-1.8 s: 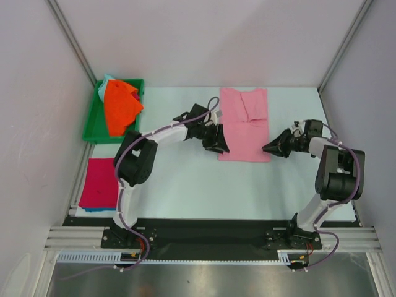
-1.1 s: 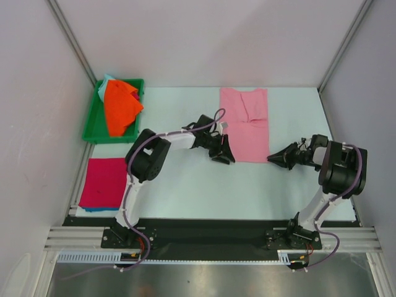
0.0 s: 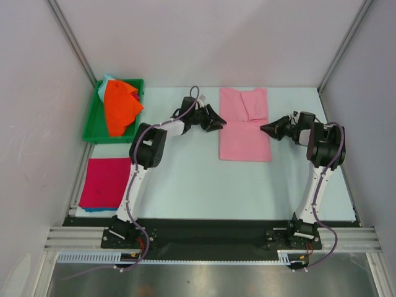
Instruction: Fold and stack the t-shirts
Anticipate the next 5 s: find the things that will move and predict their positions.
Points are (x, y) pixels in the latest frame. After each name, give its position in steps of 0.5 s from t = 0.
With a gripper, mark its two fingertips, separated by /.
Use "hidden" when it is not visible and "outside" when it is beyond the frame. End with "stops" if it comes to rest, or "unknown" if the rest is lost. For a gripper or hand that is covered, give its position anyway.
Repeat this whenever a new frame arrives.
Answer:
pink t-shirt: (244, 124) (244, 122) (244, 122) (244, 122) (244, 122) (244, 122) (244, 122) (244, 122) (244, 133) (239, 151) (239, 155)
robot's left gripper: (223, 127)/(226, 123) (220, 122)/(223, 117) (205, 134)/(211, 129) (219, 158)/(224, 152) (221, 161)/(224, 155) (222, 158)/(224, 154) (223, 156)/(225, 152) (224, 154)/(224, 154) (219, 165)/(219, 165) (217, 191)/(217, 191) (220, 186)/(220, 186)
robot's right gripper: (261, 127)/(261, 128) (264, 121)/(265, 123) (284, 122)/(285, 126) (269, 154)/(271, 161) (270, 153)/(272, 160) (271, 153)/(273, 159) (270, 150)/(272, 156) (270, 154)/(270, 154) (270, 167)/(270, 167) (270, 184)/(270, 184) (271, 185)/(271, 185)

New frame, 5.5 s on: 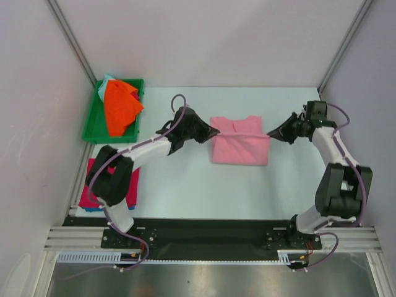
pink t-shirt: (239, 142) (239, 136) (238, 135) stops
robot's left gripper: (218, 131)/(218, 131) (216, 118)/(216, 118) (216, 116)/(216, 116) (214, 114)/(216, 111) (207, 107)/(212, 103) (229, 118)/(232, 115) (218, 115)/(220, 111) (213, 106)/(217, 101) (230, 135)/(233, 131) (223, 140)/(228, 137) (222, 147)/(226, 144)
robot's right gripper: (269, 135)/(269, 135) (263, 116)/(263, 116) (259, 115)/(259, 115) (258, 109)/(260, 112) (273, 106)/(274, 111) (245, 109)/(245, 110) (254, 111)/(254, 112) (272, 106)/(272, 107) (246, 131)/(246, 132) (264, 135)/(264, 136) (240, 144)/(240, 144)

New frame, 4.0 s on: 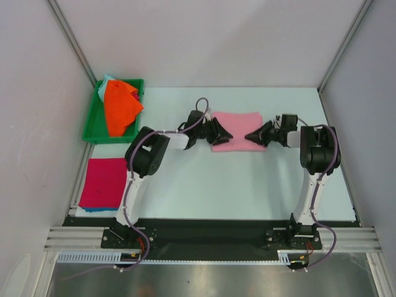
robot's left gripper: (229, 139)/(232, 136) (223, 139)/(228, 136) (221, 148)/(225, 145) (220, 137)/(225, 134) (227, 122)/(230, 118) (215, 111)/(218, 106) (190, 112)/(198, 108) (172, 170)/(180, 166) (165, 180)/(173, 174) (162, 180)/(171, 171) (164, 174)/(174, 159)
robot's right gripper: (246, 136)/(247, 137) (263, 133)/(263, 133) (241, 146)/(241, 147) (263, 132)/(263, 133) (246, 120)/(246, 121) (266, 110)/(266, 112) (271, 110)/(275, 114) (225, 155)/(239, 146) (227, 175)/(230, 160) (222, 154)/(222, 146) (220, 149)/(220, 149)

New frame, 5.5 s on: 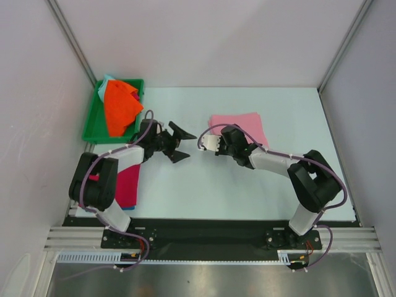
pink t-shirt: (238, 132) (238, 132) (238, 134) (230, 140) (203, 145) (167, 148) (142, 144) (134, 139) (131, 137) (126, 141) (122, 140)
robot's left gripper: (190, 155)/(196, 138) (215, 148)/(222, 132) (218, 137)/(222, 126) (217, 128)/(217, 128) (191, 133)/(191, 133) (156, 122)/(156, 122) (133, 121)/(133, 121) (118, 114)/(118, 114) (116, 113)/(116, 113) (111, 123)/(111, 123) (106, 120)/(106, 120)
robot's right gripper: (227, 142)/(227, 142) (229, 140)/(229, 140) (229, 139)/(229, 139) (231, 143)/(238, 134) (238, 155)/(257, 142) (234, 170)/(253, 157) (231, 170)/(249, 157) (228, 170)/(246, 156) (226, 170)/(244, 156) (223, 171)/(240, 157) (220, 172)/(237, 158)

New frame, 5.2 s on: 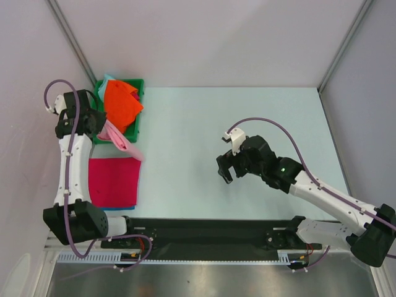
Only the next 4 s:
pink t-shirt: (120, 140) (118, 144) (117, 151) (116, 158) (116, 167) (116, 175) (115, 181) (112, 184) (105, 184)
robot's left gripper: (103, 120)/(103, 120) (100, 125)/(100, 125) (94, 132)/(94, 132) (92, 140)/(92, 140) (90, 158)/(90, 158) (91, 178)/(91, 177) (91, 210)/(92, 194) (117, 167)/(129, 148) (175, 189)/(185, 183)
robot's right gripper: (219, 172)/(236, 158) (218, 172)/(235, 158) (218, 175)/(234, 161) (218, 175)/(234, 161) (217, 179)/(231, 164) (214, 185)/(227, 169) (211, 190)/(224, 173) (209, 184)/(224, 170) (231, 184)/(240, 191)

